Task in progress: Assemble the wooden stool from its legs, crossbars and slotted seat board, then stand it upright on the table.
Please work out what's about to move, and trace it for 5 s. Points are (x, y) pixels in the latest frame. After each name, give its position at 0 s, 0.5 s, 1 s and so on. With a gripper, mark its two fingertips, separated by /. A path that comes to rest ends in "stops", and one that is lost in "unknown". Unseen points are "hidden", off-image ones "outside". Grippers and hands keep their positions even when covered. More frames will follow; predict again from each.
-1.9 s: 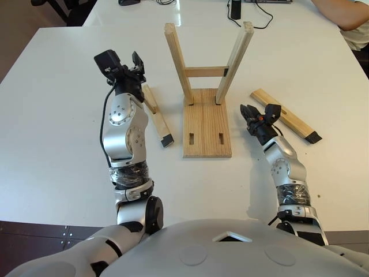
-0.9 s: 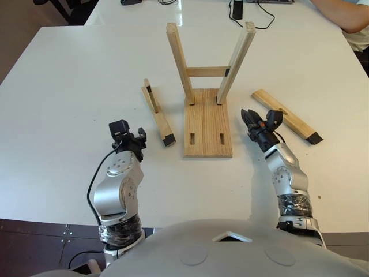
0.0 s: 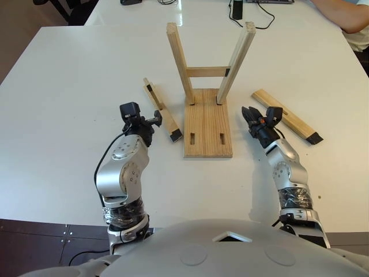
wooden leg with crossbar: (161, 111) (162, 111) (147, 109) (138, 108) (135, 103) (127, 91) (137, 71) (174, 37) (210, 3) (216, 4) (227, 19)
left gripper: (138, 114)/(157, 111) (159, 115)/(176, 111) (152, 113)/(163, 115) (148, 112)/(155, 117) (143, 110)/(150, 115) (131, 102)/(140, 108) (135, 84)/(146, 91) (161, 48)/(175, 59) (187, 12)/(205, 27) (189, 17)/(204, 34) (174, 53)/(187, 69)
right gripper: (242, 106)/(250, 106) (242, 104)/(250, 104) (241, 104)/(249, 104) (241, 104)/(249, 104) (243, 102)/(251, 103) (246, 99)/(253, 99) (247, 97)/(255, 98) outside outside outside outside

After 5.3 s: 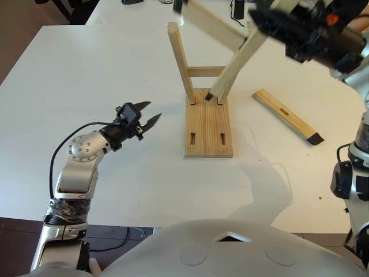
wooden stool seat with two attached legs: (207, 97) (207, 97) (207, 96) (205, 94) (198, 90) stops
wooden leg with crossbar: (239, 40) (240, 100) (240, 107) (237, 107) (228, 106) (230, 102) stops
slotted wooden leg: (286, 116) (286, 116) (286, 116) (286, 116) (286, 116) (286, 116) (286, 116) (286, 116) (292, 80) (285, 21) (247, 16)
left gripper: (151, 102)/(161, 113) (131, 82)/(146, 88) (129, 81)/(144, 87) (133, 81)/(148, 87) (138, 85)/(153, 90) (133, 84)/(148, 88) (122, 81)/(138, 84) (119, 78)/(134, 78) (99, 62)/(113, 57) (71, 35)/(81, 22) outside
right gripper: (248, 10)/(259, 0) (230, 101)/(230, 83) (232, 111)/(231, 93) (231, 111)/(230, 95) (221, 113)/(222, 96) (230, 121)/(236, 106) (268, 120)/(279, 106) (284, 127)/(298, 118) (290, 98)/(302, 94) (277, 35)/(291, 35) (242, 15)/(258, 9)

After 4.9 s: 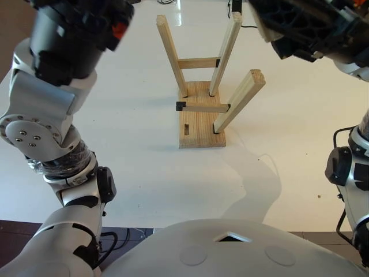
wooden stool seat with two attached legs: (199, 88) (199, 88) (199, 88) (199, 88) (199, 88) (202, 87) (206, 87) (208, 87) (208, 87) (204, 85) (201, 83)
wooden leg with crossbar: (232, 100) (232, 100) (232, 100) (232, 100) (232, 100) (239, 99) (248, 97) (253, 96) (253, 96) (248, 94) (242, 91)
slotted wooden leg: (257, 12) (210, 36) (209, 40) (189, 27) (168, 13) (162, 43) (160, 84) (163, 108) (175, 110) (174, 108) (171, 105)
left gripper: outside (202, 0)/(224, 0) (197, 0)/(219, 0) outside outside outside outside (171, 92)/(181, 101) (187, 94)/(196, 107) (188, 93)/(196, 108) (187, 92)/(193, 108)
right gripper: (245, 0)/(264, 0) (231, 76)/(238, 45) (229, 84)/(236, 54) (244, 48)/(255, 30) (260, 13)/(273, 5) (268, 4)/(283, 0) (275, 1)/(292, 0) (280, 1)/(297, 0) (282, 5)/(297, 0) (257, 14)/(276, 0) (226, 25)/(250, 0)

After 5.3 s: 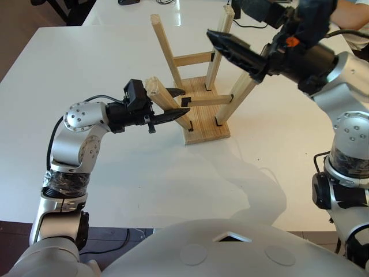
wooden stool seat with two attached legs: (198, 82) (196, 83) (188, 80) (187, 76) (188, 73) (190, 71) (191, 69) (193, 73) (196, 80) (196, 78) (196, 77)
wooden leg with crossbar: (238, 89) (237, 89) (229, 82) (227, 77) (227, 75) (226, 75) (225, 75) (224, 82) (223, 95) (223, 92) (225, 90)
slotted wooden leg: (168, 104) (170, 107) (167, 102) (169, 94) (172, 89) (174, 86) (176, 82) (172, 85) (165, 92) (165, 89) (167, 88)
left gripper: (186, 92)/(191, 109) (188, 96)/(191, 114) (182, 91)/(188, 106) (183, 83)/(190, 97) (186, 79)/(193, 92) (188, 76)/(194, 90) (190, 73)/(195, 87) (187, 81)/(193, 95) (181, 96)/(187, 110) (164, 83)/(179, 101) (123, 76)/(138, 82)
right gripper: (207, 31)/(234, 0) (203, 21)/(234, 1) (192, 68)/(202, 56) (189, 81)/(193, 76) (193, 70)/(196, 68) (199, 51)/(203, 49) (206, 33)/(209, 31) (214, 39)/(217, 37) (223, 61)/(226, 59) (259, 45)/(265, 43) (265, 56)/(270, 54)

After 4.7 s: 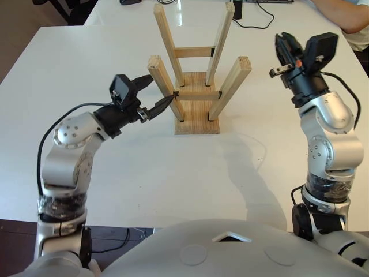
wooden stool seat with two attached legs: (195, 77) (197, 77) (190, 78) (191, 77) (191, 75) (191, 75) (191, 75) (191, 74) (189, 77) (188, 80) (189, 82)
wooden leg with crossbar: (224, 89) (227, 90) (221, 88) (221, 87) (221, 86) (220, 86) (221, 87) (220, 87) (205, 97) (192, 105) (188, 106)
slotted wooden leg: (165, 87) (168, 88) (163, 91) (164, 89) (163, 88) (162, 88) (161, 90) (161, 89) (148, 90) (139, 90) (137, 88)
left gripper: (156, 76)/(175, 95) (101, 77)/(113, 74) (144, 78)/(150, 78) (136, 77)/(140, 76) (120, 70)/(124, 69) (134, 47)/(140, 47) (166, 21)/(171, 22) (103, 6)/(110, 6) (129, 86)/(134, 87) (162, 140)/(165, 141) (161, 134)/(164, 136)
right gripper: (276, 35)/(283, 32) (257, 70)/(261, 69) (240, 74)/(245, 71) (248, 69)/(252, 67) (264, 48)/(269, 45) (253, 26)/(257, 24) (216, 29)/(220, 26) (234, 49)/(237, 46) (222, 82)/(224, 78) (204, 94)/(206, 89) (194, 85)/(197, 82)

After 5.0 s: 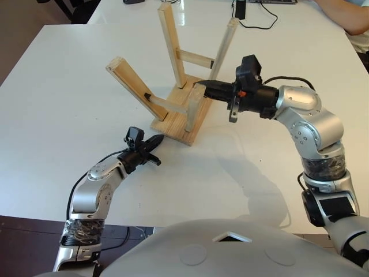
wooden stool seat with two attached legs: (189, 82) (228, 104) (228, 104) (228, 104) (226, 108) (229, 111) (229, 114) (224, 117) (224, 117) (220, 115) (217, 112)
wooden leg with crossbar: (188, 106) (177, 120) (177, 120) (177, 120) (169, 121) (168, 100) (173, 85) (178, 84) (178, 84) (175, 80) (174, 77)
slotted wooden leg: (137, 88) (166, 77) (166, 77) (166, 77) (167, 77) (176, 82) (181, 96) (182, 114) (182, 114) (182, 111) (180, 109)
left gripper: (161, 134)/(164, 136) (152, 125)/(155, 126) (147, 131)/(150, 132) (168, 146)/(171, 148) (165, 146)/(168, 149) (160, 147)/(163, 149) (159, 140)/(161, 142) (157, 128)/(160, 129) (147, 140)/(153, 147) (163, 129)/(168, 148) (167, 125)/(175, 145)
right gripper: (194, 85)/(197, 82) (189, 100)/(192, 96) outside (253, 130)/(255, 127) (249, 140)/(251, 138) (258, 149)/(260, 146) (266, 143)/(268, 140) (269, 132)/(270, 129) (261, 140)/(266, 132) (253, 151)/(257, 132) (237, 143)/(243, 126)

